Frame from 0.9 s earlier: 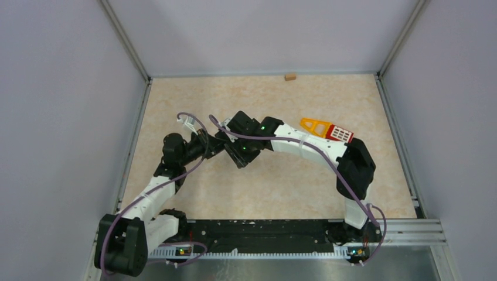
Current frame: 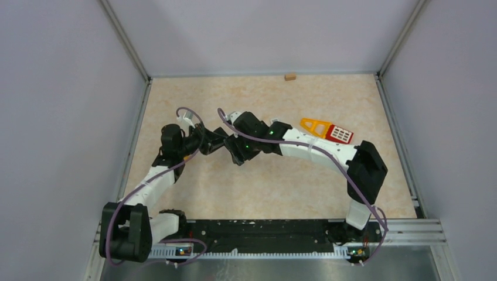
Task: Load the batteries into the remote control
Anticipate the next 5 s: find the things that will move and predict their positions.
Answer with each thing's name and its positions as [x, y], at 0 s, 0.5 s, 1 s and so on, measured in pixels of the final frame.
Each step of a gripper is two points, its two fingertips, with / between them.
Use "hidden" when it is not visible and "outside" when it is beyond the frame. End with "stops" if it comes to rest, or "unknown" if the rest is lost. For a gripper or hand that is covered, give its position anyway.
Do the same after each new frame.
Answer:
black remote control: [229, 145] [231, 144] [229, 136] [227, 130] [226, 129] [230, 133] [234, 141] [236, 141] [253, 138] [267, 139] [267, 140]
robot's left gripper: [229, 140]/[230, 139] [228, 137]/[228, 136] [226, 128]/[226, 127] [221, 122]/[221, 121] [224, 123]/[224, 122] [230, 128]/[230, 127] [236, 136]/[236, 136] [236, 138]/[236, 139] [213, 137]/[227, 131] [204, 143]/[221, 136] [203, 144]/[220, 137]
robot's right gripper: [235, 160]/[246, 152] [235, 156]/[252, 149] [237, 145]/[243, 149] [232, 140]/[232, 141] [233, 141]/[234, 142] [231, 142]/[235, 144] [237, 149]/[241, 144] [236, 155]/[237, 154] [257, 140]/[258, 140] [274, 146]/[275, 146] [270, 146]/[274, 144]

